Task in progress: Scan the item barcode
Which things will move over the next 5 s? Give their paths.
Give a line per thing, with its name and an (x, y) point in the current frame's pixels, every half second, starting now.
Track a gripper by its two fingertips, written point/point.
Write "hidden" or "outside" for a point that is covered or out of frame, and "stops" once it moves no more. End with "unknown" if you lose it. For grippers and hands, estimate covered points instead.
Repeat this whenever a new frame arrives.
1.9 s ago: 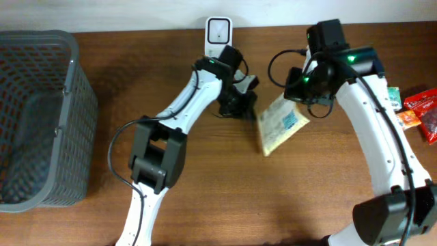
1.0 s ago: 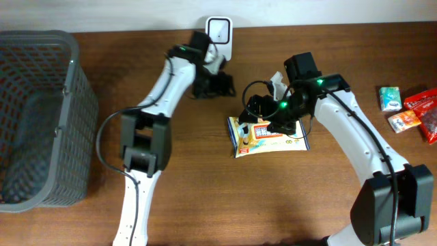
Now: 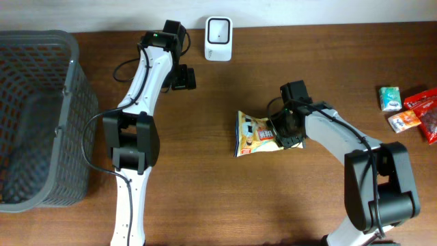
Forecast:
yellow snack bag: (269, 135) (245, 89) (225, 49) (224, 36) (226, 37) (298, 69) (411, 113) (410, 119) stops
robot's right gripper: (271, 129)/(276, 141) (259, 47)/(259, 47) (226, 41)/(226, 41) (227, 37)/(228, 37) (230, 25)/(230, 25) (322, 15)/(322, 16) (417, 89)/outside (331, 151)/(363, 172) (315, 131)/(346, 141) (288, 152)/(320, 137) (294, 154)/(328, 141)

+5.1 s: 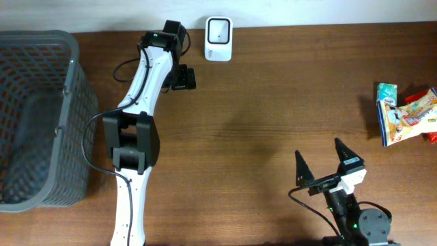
robot's left gripper: (158, 92)/(187, 89) (158, 92)/(187, 89) (158, 92)/(187, 89) (158, 92)/(187, 89) (159, 54)/(197, 51) (119, 129)/(161, 124) (113, 149)/(150, 151) (115, 156)/(152, 156) stops
robot's right gripper: (297, 151)/(333, 139) (301, 151)/(336, 146) (304, 150)/(340, 146) stops

